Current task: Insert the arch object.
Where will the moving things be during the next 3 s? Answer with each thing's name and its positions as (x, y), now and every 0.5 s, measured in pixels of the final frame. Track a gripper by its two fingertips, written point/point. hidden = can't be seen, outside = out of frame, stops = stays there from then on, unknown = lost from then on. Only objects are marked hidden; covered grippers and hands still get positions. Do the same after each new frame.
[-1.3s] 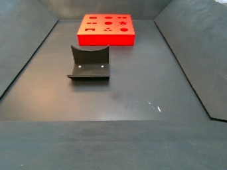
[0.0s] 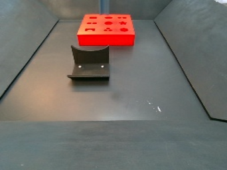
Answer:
blue arch peg: (104, 1) (96, 7) (87, 12) (89, 15) (90, 17) (91, 19) (92, 21)
robot gripper: outside (89, 4)/(102, 4) (81, 9)/(94, 9) (82, 11)/(95, 11) (83, 14)/(96, 14) (84, 16)/(97, 16) (85, 18)/(98, 18)

